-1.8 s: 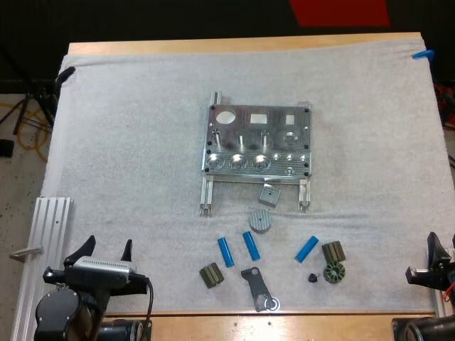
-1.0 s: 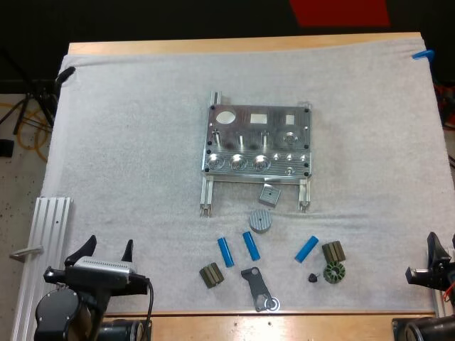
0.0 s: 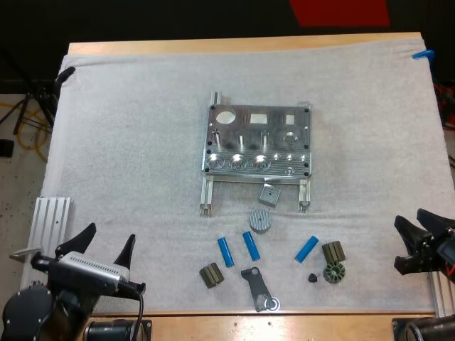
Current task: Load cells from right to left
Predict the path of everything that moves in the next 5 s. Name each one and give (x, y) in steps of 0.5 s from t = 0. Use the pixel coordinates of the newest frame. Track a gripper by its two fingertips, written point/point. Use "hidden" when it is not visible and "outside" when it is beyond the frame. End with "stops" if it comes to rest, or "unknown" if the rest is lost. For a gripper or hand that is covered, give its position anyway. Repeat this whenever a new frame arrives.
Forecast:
robot's left gripper: (94, 231)/(131, 238) (116, 225)/(149, 235) (139, 221)/(168, 227) (157, 220)/(185, 220) (162, 222)/(190, 220) (182, 219)/(209, 218) (209, 227)/(237, 227) (215, 226)/(242, 226) (214, 234)/(240, 235) (217, 243)/(243, 242) (232, 241)/(241, 241)
robot's right gripper: (397, 222)/(420, 210) (389, 233)/(409, 220) (389, 233)/(409, 220) (389, 233)/(409, 220) (389, 233)/(409, 220) (385, 235)/(405, 221) (369, 259)/(384, 240) (367, 270)/(380, 250) stops

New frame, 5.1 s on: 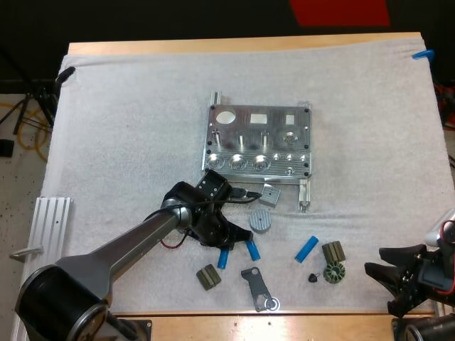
blue cylindrical battery cell: (224, 254) (238, 216) (239, 186) (238, 172) (250, 174) (259, 173) (258, 165) (257, 161) (256, 161) (257, 164) (258, 170)
robot's left gripper: (233, 240)/(242, 240) (246, 204)/(255, 204) (247, 168)/(256, 169) (237, 161)/(245, 162) (254, 173)/(260, 177) (260, 161)/(264, 167) (258, 156)/(261, 164) (254, 151)/(257, 160) (254, 151)/(256, 160) (254, 154)/(255, 163) (256, 163)/(257, 171)
robot's right gripper: (367, 268)/(380, 248) (367, 266)/(380, 246) (365, 252)/(379, 232) (353, 236)/(366, 217) (343, 236)/(354, 214) (323, 212)/(332, 195) (303, 199)/(310, 181) (284, 200)/(288, 179) (284, 192)/(288, 170) (268, 194)/(271, 172) (268, 193)/(272, 172)

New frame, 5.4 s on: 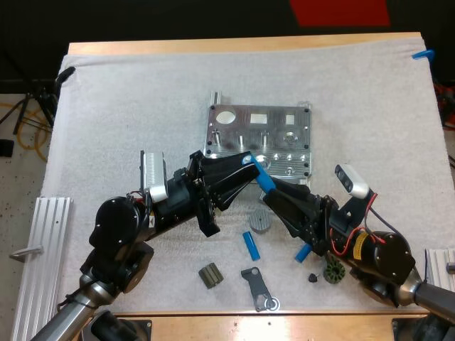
blue cylindrical battery cell: (259, 174) (258, 175) (258, 177) (260, 175) (260, 174) (265, 173) (270, 180) (258, 187) (269, 181) (286, 175) (301, 169)
robot's left gripper: (256, 163)/(257, 171) (257, 165)/(257, 173) (259, 170)/(259, 178) (259, 169)/(259, 178) (260, 170)/(260, 181) (258, 169)/(257, 197) (210, 155)/(218, 183) (206, 168)/(223, 195) (181, 173)/(207, 196) (161, 186)/(191, 207) (138, 201)/(169, 225)
robot's right gripper: (266, 196)/(268, 178) (266, 192)/(267, 182) (264, 197)/(265, 186) (273, 188)/(275, 177) (273, 189)/(275, 178) (270, 192)/(271, 180) (285, 192)/(287, 181) (272, 194)/(274, 184) (279, 186)/(283, 176) (304, 183)/(310, 172) (312, 180)/(318, 169)

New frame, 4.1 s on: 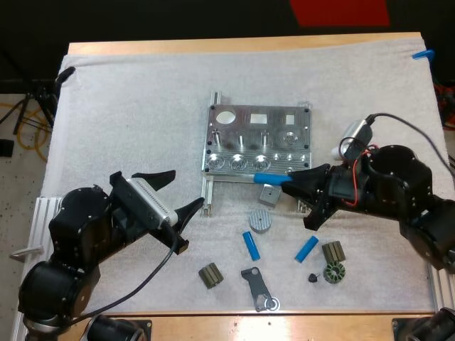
blue cylindrical battery cell: (273, 180) (289, 174) (304, 167) (310, 162) (309, 157) hidden hidden hidden hidden hidden hidden
robot's left gripper: (178, 175)/(204, 197) (155, 186)/(185, 208) (140, 204)/(171, 228) (146, 206)/(175, 231) (147, 207)/(176, 232) stops
robot's right gripper: (283, 185)/(288, 174) (307, 184)/(313, 173) (313, 175)/(319, 164) (313, 159)/(318, 147) (312, 156)/(317, 145) (310, 153)/(313, 143) (307, 153)/(308, 143) (305, 151)/(306, 141) (308, 152)/(309, 142) (311, 155)/(312, 145) (308, 152)/(309, 142)

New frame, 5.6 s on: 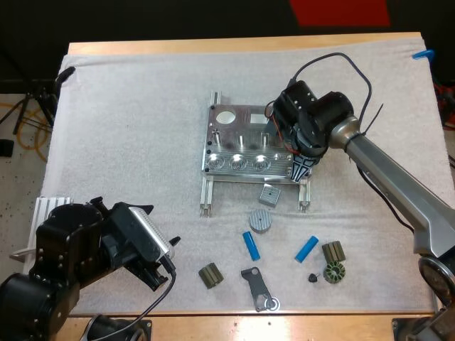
robot's left gripper: (152, 209)/(179, 234) (152, 209)/(179, 234) (152, 209)/(179, 234) (152, 209)/(179, 234) (152, 209)/(179, 234) (152, 209)/(179, 234) (152, 209)/(179, 234) (152, 209)/(179, 234) (152, 203)/(180, 228) (159, 206)/(186, 233) (161, 199)/(188, 226)
robot's right gripper: (308, 152)/(310, 141) (307, 154)/(309, 144) (310, 154)/(311, 144) (311, 155)/(312, 145) (310, 155)/(312, 145) (307, 152)/(309, 142) (303, 148)/(305, 135) (303, 136)/(308, 116) (315, 136)/(330, 110) (329, 167)/(350, 142) (341, 185)/(364, 160)

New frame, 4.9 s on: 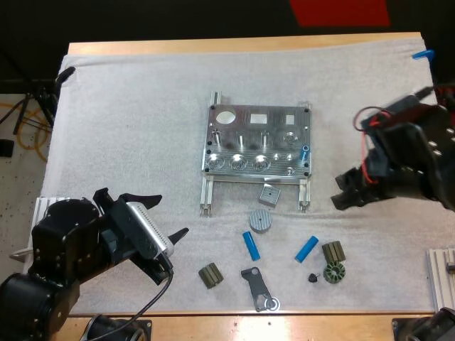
robot's left gripper: (160, 199)/(187, 226) (173, 193)/(198, 220) (204, 204)/(225, 229) (226, 205)/(238, 235) (251, 224)/(240, 255) (259, 229)/(247, 249) (267, 225)/(253, 244) (268, 224)/(254, 243) (257, 229)/(244, 247) (262, 227)/(248, 245) (262, 228)/(250, 244)
robot's right gripper: (339, 182)/(362, 157) (348, 205)/(370, 178) (354, 221)/(374, 193) stops

